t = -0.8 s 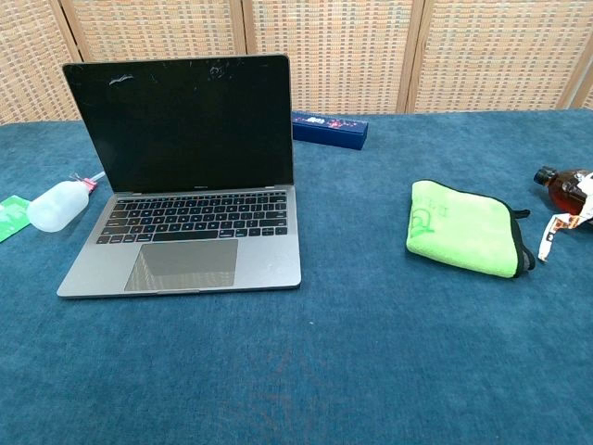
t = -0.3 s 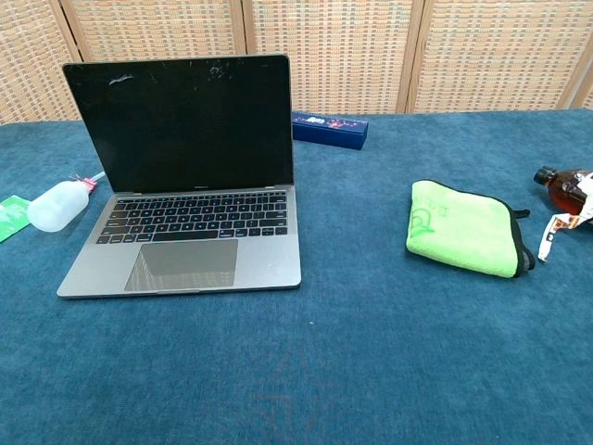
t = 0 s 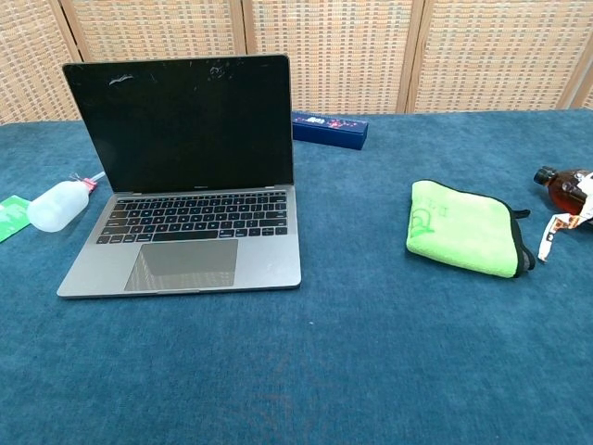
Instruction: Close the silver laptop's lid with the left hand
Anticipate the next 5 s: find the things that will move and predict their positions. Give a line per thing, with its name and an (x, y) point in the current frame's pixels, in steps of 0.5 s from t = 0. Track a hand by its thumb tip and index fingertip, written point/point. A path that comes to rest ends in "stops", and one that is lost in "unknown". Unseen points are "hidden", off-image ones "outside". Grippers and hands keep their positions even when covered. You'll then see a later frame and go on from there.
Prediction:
silver laptop: (187, 176) (187, 176) (187, 176) (187, 176) (187, 176) (186, 179) (184, 190) (183, 220) (182, 236) (183, 240) (185, 241)
left five-fingered robot hand: outside outside (38, 2)/(93, 0) (88, 38)/(147, 34) (96, 41)/(155, 40) (94, 45)/(149, 67) (85, 67)/(144, 98) (88, 121)/(151, 154) (105, 169)/(164, 197) (117, 200)/(170, 228) (120, 218)/(171, 244)

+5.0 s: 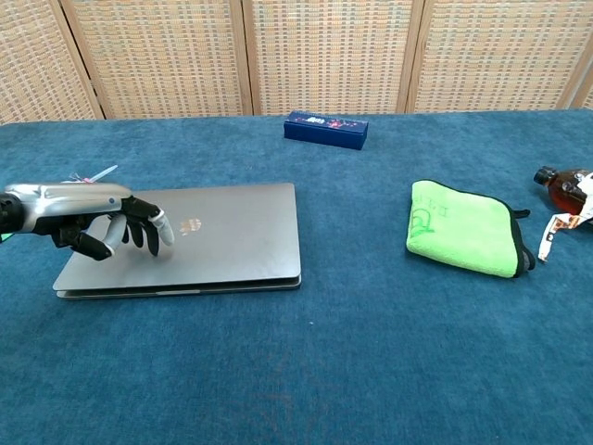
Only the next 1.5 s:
left five-fingered robot hand: (120, 218)/(171, 244) (113, 176)/(172, 202) (18, 141)/(41, 20) outside

